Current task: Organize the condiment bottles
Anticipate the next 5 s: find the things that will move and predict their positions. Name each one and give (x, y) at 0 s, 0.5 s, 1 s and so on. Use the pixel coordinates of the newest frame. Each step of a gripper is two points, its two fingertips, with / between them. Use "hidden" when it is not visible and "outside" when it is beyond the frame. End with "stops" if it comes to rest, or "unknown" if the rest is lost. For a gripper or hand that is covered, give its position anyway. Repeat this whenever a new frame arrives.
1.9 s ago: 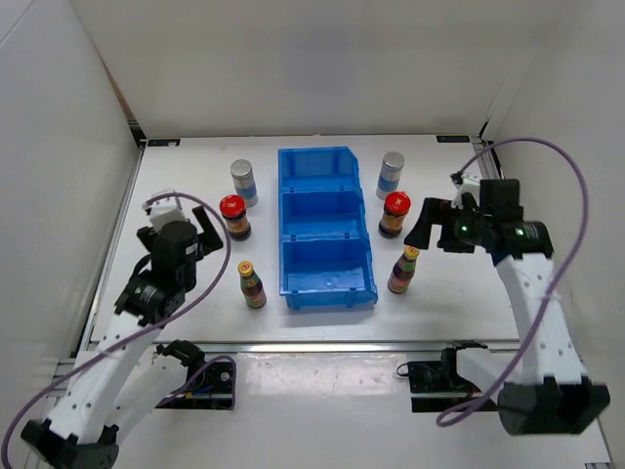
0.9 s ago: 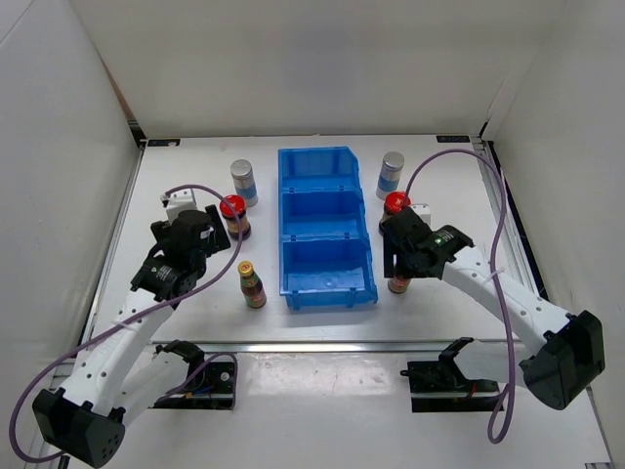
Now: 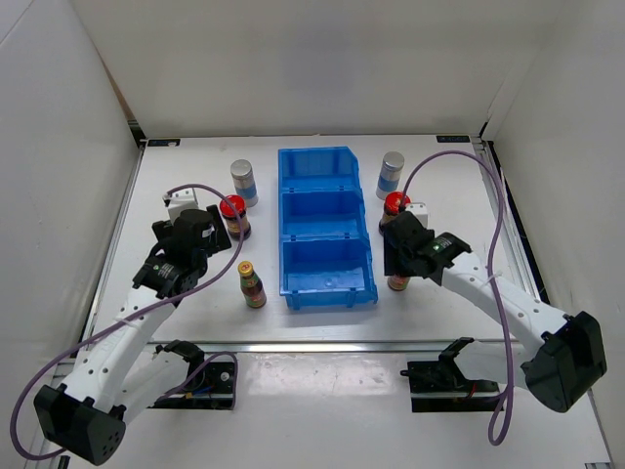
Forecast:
yellow-capped sauce bottle: (401, 268) (401, 268) (401, 267) (405, 260) (389, 244) (362, 250) (356, 262) stops
robot's left gripper: (182, 241)/(217, 231) (183, 242)/(217, 232) (183, 242)/(218, 232) (184, 242)/(219, 233) (185, 243)/(220, 234) (186, 243)/(220, 234) (187, 244)/(222, 235) (185, 242)/(220, 234) (170, 213)/(207, 202) (205, 238)/(238, 244) (216, 250)/(247, 252)
robot's right gripper: (392, 267)/(419, 266) (397, 264)/(434, 267) (396, 258)/(430, 261) (400, 250)/(417, 250) (391, 221)/(409, 218) (349, 246)/(362, 237) (345, 257)/(357, 247) (341, 252)/(360, 234) (350, 210)/(383, 190) (367, 208)/(404, 195) (363, 220)/(398, 210)

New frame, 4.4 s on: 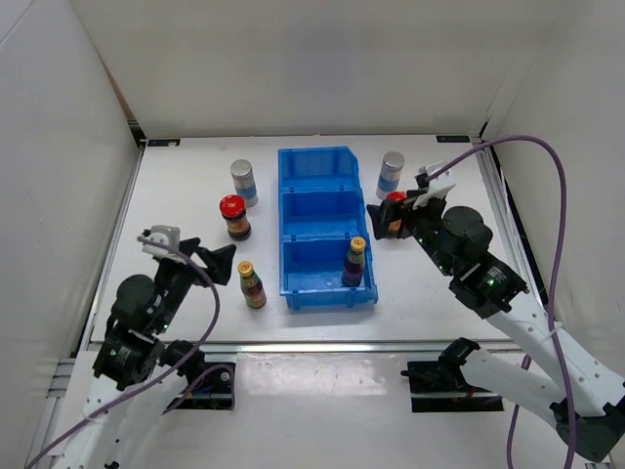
yellow-capped sauce bottle: (251, 285) (251, 285) (251, 285) (251, 285) (252, 284) (248, 274) (282, 238) (296, 247) (302, 264) stops
robot's left gripper: (200, 237)/(233, 243) (216, 249)/(247, 251) (222, 250)/(252, 250) (244, 255)/(273, 261) (246, 263)/(268, 266) (244, 252)/(260, 255) (268, 202)/(284, 208) (301, 226)/(314, 235) (303, 242)/(316, 250) (303, 229)/(328, 247) (264, 176)/(299, 195)
robot's right gripper: (368, 204)/(405, 191) (364, 220)/(399, 209) (362, 222)/(396, 212) (361, 223)/(395, 213) (361, 222)/(396, 213) (362, 221)/(397, 213) (374, 220)/(409, 219) (390, 223)/(426, 229) (390, 223)/(426, 229) (391, 222)/(428, 229) (385, 224)/(420, 225)

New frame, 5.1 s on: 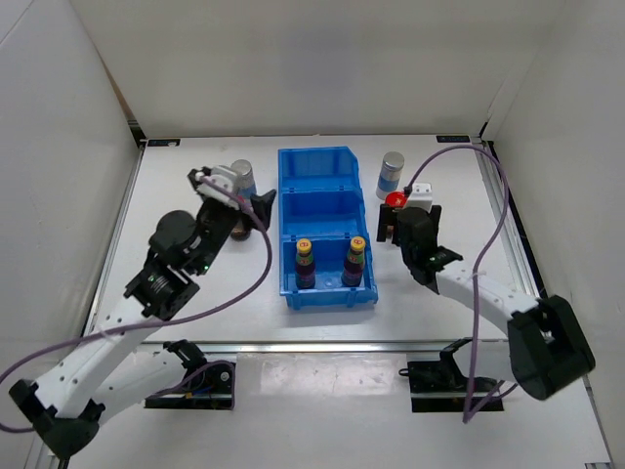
red-lidded jar: (394, 215) (393, 214) (394, 209) (395, 205) (362, 200) (344, 206) stops
robot's left gripper: (238, 173)/(275, 190) (192, 210)/(231, 218) (185, 227)/(223, 230) (189, 227)/(226, 230) (190, 226)/(228, 230) (191, 227)/(229, 230) (192, 227)/(229, 231) (192, 227)/(229, 231) (208, 210)/(242, 209) (214, 208)/(245, 206) (221, 200)/(246, 198)
robot's right gripper: (385, 222)/(419, 223) (378, 216)/(409, 216) (379, 207)/(402, 207) (386, 203)/(411, 202) (346, 192)/(367, 184) (332, 213)/(348, 203) (331, 215)/(348, 203) (332, 165)/(362, 150) (345, 176)/(379, 176) (371, 170)/(405, 174) (370, 170)/(403, 174)

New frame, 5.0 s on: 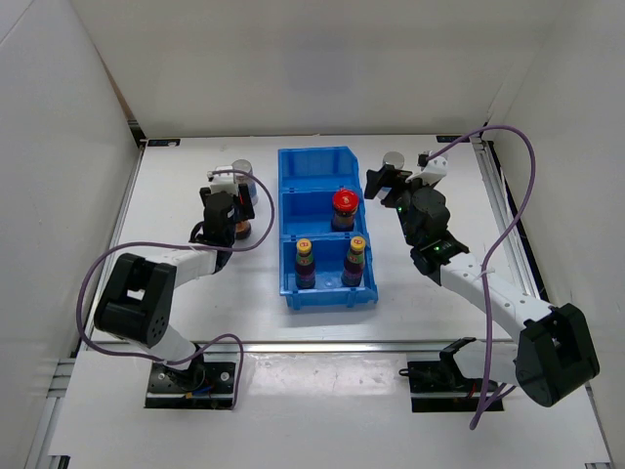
red-lidded jar: (237, 216) (232, 226) (254, 177) (297, 194) (302, 208) stops
silver-capped shaker with blue label: (390, 176) (390, 176) (390, 176) (390, 176) (390, 176) (390, 176) (390, 176) (389, 175) (388, 173) (392, 175) (366, 146)
robot's left gripper: (221, 199)/(245, 197) (216, 206)/(241, 204) (232, 155)/(260, 156) (292, 180)/(315, 187) (296, 187)/(318, 194) (290, 173)/(319, 182) (231, 159)/(269, 169) (214, 208)/(249, 215) (222, 204)/(257, 211) stops
robot's right gripper: (370, 170)/(403, 174) (369, 170)/(402, 174) (369, 170)/(401, 174) (367, 173)/(398, 177) (365, 175)/(396, 178) (365, 178)/(396, 181) (386, 160)/(419, 161) (371, 168)/(400, 165) (378, 154)/(397, 152) (380, 155)/(399, 153) (351, 129)/(371, 122)

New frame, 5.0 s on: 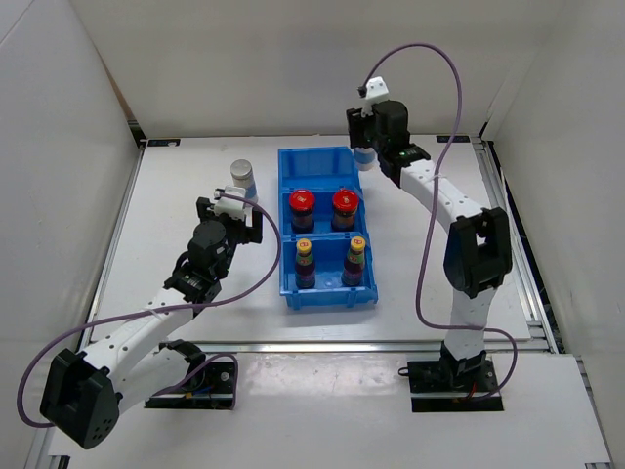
silver-capped shaker with blue label: (366, 146) (352, 156) (342, 164) (340, 167) stops
silver-capped shaker with blue label: (244, 183) (244, 183) (244, 183) (244, 183) (244, 183) (245, 183) (246, 183) (246, 183) (246, 183) (246, 180) (250, 146)
robot's left gripper: (223, 204)/(257, 211) (222, 204)/(257, 211) (221, 204)/(256, 210) (215, 204)/(250, 209) (223, 163)/(255, 162) (240, 159)/(269, 162) (234, 158)/(264, 159) (227, 158)/(257, 158) (231, 168)/(258, 168) (235, 168)/(256, 168) (236, 131)/(258, 132)
robot's right gripper: (351, 129)/(370, 122) (326, 140)/(343, 133) (324, 159)/(345, 152) (332, 127)/(364, 121) (375, 159)/(407, 167) (387, 161)/(415, 170) (384, 163)/(410, 173) stops

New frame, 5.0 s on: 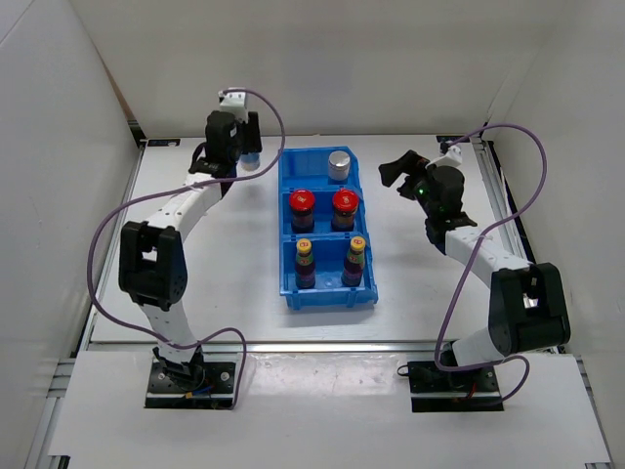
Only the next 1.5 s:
silver-capped shaker with blue label: (247, 146) (289, 146) (302, 164) (298, 172)
robot's left gripper: (236, 131)/(258, 132) (279, 123)/(302, 128) (290, 155)/(311, 160) (285, 159)/(313, 166)

